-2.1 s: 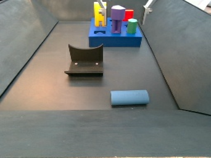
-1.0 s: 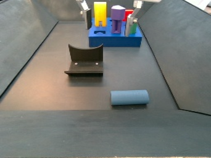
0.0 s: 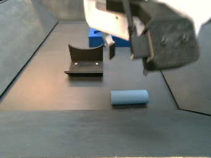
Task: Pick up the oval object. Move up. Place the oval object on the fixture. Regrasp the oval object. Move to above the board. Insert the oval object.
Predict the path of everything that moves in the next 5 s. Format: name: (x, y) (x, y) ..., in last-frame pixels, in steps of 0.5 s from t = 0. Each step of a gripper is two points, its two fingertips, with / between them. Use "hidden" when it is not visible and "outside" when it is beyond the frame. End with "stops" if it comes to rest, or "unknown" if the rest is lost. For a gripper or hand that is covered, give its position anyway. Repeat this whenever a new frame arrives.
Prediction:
light blue oval peg: (130, 98) (130, 98) (130, 98) (130, 98) (130, 98) (130, 98) (130, 98) (129, 95) (129, 93) (130, 94) (130, 88)
gripper: (113, 58)/(143, 71) (118, 64)/(140, 82) (122, 65)/(138, 85) (125, 73)/(137, 95) (125, 77)/(134, 98) (124, 80)/(133, 101) (125, 83)/(134, 104) (126, 85)/(135, 106) (128, 90)/(132, 100) (129, 92)/(133, 101) (129, 86)/(133, 96)

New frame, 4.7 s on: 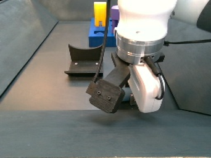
light blue oval peg: (130, 94) (130, 84) (131, 73) (131, 62) (129, 48) (119, 39) (102, 38) (92, 33) (87, 23) (84, 15) (85, 20)
gripper: (128, 91)/(133, 101) (130, 82)/(134, 92) (131, 73)/(135, 84) (133, 62)/(138, 72) (137, 46)/(143, 55) (118, 40)/(126, 47) (100, 37)/(108, 42) (88, 38)/(97, 41) (77, 25)/(89, 27) (78, 14)/(90, 16) (78, 14)/(91, 15)

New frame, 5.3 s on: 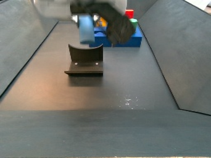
light blue oval peg: (86, 28) (86, 47) (86, 51) (86, 54) (86, 57) stops
gripper: (80, 25)/(92, 25) (80, 44)/(91, 43) (74, 54)/(97, 54) (71, 40)/(95, 39) (68, 22)/(95, 22) (70, 4)/(97, 2) (69, 6)/(96, 3) (69, 8)/(97, 3) (69, 7)/(97, 3) (69, 5)/(98, 3) (68, 4)/(98, 2)

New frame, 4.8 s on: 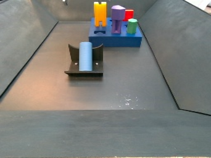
light blue oval peg: (86, 57) (86, 57) (86, 57) (86, 57) (86, 51) (86, 35) (85, 14) (85, 0) hidden hidden hidden
gripper: (68, 4)/(98, 3) (70, 12)/(99, 10) (74, 34)/(100, 31) (75, 49)/(100, 47) (81, 51)/(92, 50) (81, 31)/(92, 31) (79, 12)/(92, 11) outside outside outside outside

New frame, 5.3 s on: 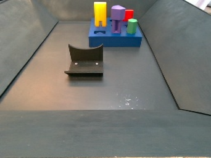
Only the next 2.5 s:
light blue oval peg: hidden hidden hidden (115, 3) (115, 9) (115, 12)
gripper: outside outside outside outside (110, 4)/(118, 4) (112, 7)/(119, 7)

